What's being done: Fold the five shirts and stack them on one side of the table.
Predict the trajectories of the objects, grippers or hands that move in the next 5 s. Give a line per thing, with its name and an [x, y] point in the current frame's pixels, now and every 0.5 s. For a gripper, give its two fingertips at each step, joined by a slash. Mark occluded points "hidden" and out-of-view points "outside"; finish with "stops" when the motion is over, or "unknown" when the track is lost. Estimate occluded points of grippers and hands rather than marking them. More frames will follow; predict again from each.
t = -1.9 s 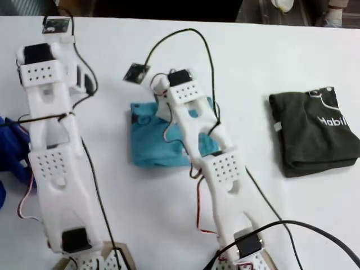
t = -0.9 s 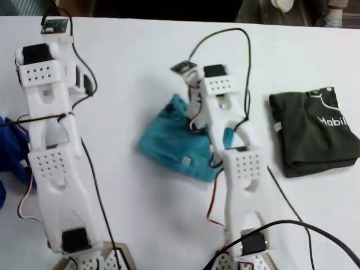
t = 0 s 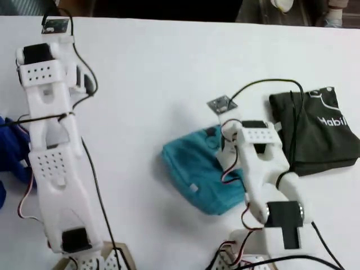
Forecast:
teal folded shirt: [211, 168] [214, 164] [214, 164] [213, 166] [214, 166] [216, 168] [219, 165] [235, 152] [264, 136] [278, 127] [292, 120]
left gripper: [73, 98]/[65, 99] [78, 97]/[71, 98] [78, 97]/[71, 98] [78, 97]/[71, 98] [78, 97]/[71, 98] [77, 94]/[70, 96] [74, 86]/[66, 87] [75, 86]/[68, 87] [82, 88]/[75, 88] [86, 90]/[79, 90] [87, 91]/[79, 91]
right gripper: [229, 167]/[236, 163] [234, 158]/[256, 147] [233, 154]/[251, 145] [231, 155]/[238, 151] [232, 156]/[239, 152] [235, 157]/[242, 153] [239, 152]/[246, 149] [254, 133]/[261, 130] [277, 120]/[284, 118] [286, 111]/[293, 110] [298, 105]/[304, 105]

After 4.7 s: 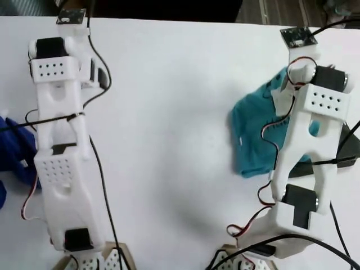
teal folded shirt: [281, 124] [299, 116] [315, 112] [317, 121] [315, 127] [315, 128] [314, 129] [316, 128] stops
right gripper: [286, 109]/[293, 107] [305, 103]/[312, 103] [324, 100]/[331, 101] [337, 108]/[343, 109] [339, 117]/[346, 118] [339, 120]/[346, 122] [339, 124]/[345, 125] [334, 116]/[342, 118] [329, 109]/[338, 111] [338, 118]/[348, 122] [340, 134]/[349, 137]

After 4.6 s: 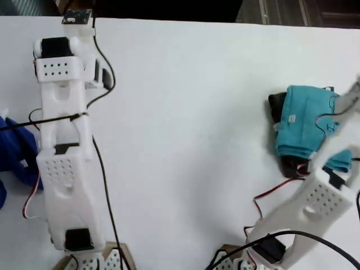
teal folded shirt: [318, 127] [318, 127] [319, 128] [322, 126] [326, 126] [331, 125] stops
right gripper: [340, 120]/[350, 124] [340, 138]/[349, 141] [339, 155]/[347, 158] [341, 155]/[348, 158] [345, 156]/[352, 159] [349, 157]/[356, 160] [350, 157]/[358, 162] [352, 154]/[359, 160] [304, 114]/[314, 116] [283, 110]/[297, 111] [288, 105]/[301, 106]

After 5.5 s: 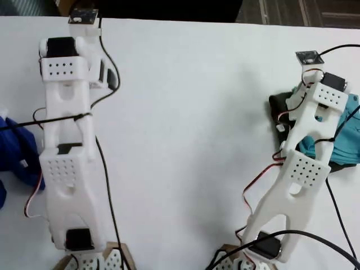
teal folded shirt: [331, 125] [327, 123] [322, 122] [319, 122] [320, 121] [320, 121] [320, 122] [320, 123] [318, 122] stops
dark green folded shirt: [314, 132] [311, 132] [308, 132] stops
right gripper: [297, 116]/[304, 116] [296, 114]/[303, 113] [295, 111]/[301, 110] [292, 114]/[299, 113] [319, 87]/[337, 92] [290, 87]/[311, 90] [268, 89]/[292, 90] [276, 98]/[298, 97] [276, 99]/[296, 98] [276, 101]/[294, 99] [276, 98]/[296, 96]

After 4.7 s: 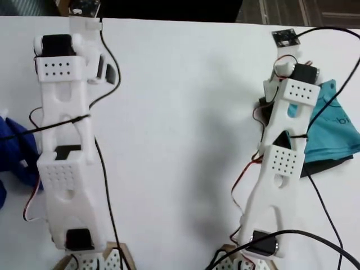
royal blue shirt: [12, 155] [12, 155] [12, 155] [12, 155] [12, 155] [12, 155] [12, 155] [12, 155] [13, 154] [19, 146] [57, 125]
left gripper: [94, 85]/[87, 85] [94, 85]/[87, 85] [94, 85]/[87, 85] [94, 85]/[87, 85] [94, 85]/[87, 85] [92, 85]/[84, 85] [42, 104]/[34, 107] outside outside outside [57, 97]/[48, 100]
right gripper: [276, 101]/[294, 99] [277, 95]/[298, 94] [295, 94]/[315, 97] [296, 130]/[304, 132] [295, 141]/[303, 142] [297, 142]/[305, 143] [274, 157]/[284, 156] [248, 173]/[258, 171] [239, 179]/[247, 177] stops

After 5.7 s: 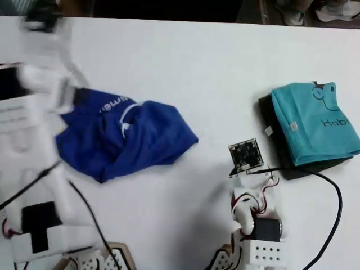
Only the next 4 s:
royal blue shirt: [121, 133] [121, 133] [121, 133] [121, 132] [121, 128] [134, 123] [144, 119] stops
right gripper: [239, 179]/[247, 177] [225, 165]/[233, 162] [169, 164]/[176, 158] [121, 175]/[126, 167] [151, 141]/[156, 136] [176, 116]/[190, 109] [182, 111]/[199, 101] [122, 172]/[129, 153] [124, 176]/[130, 157]

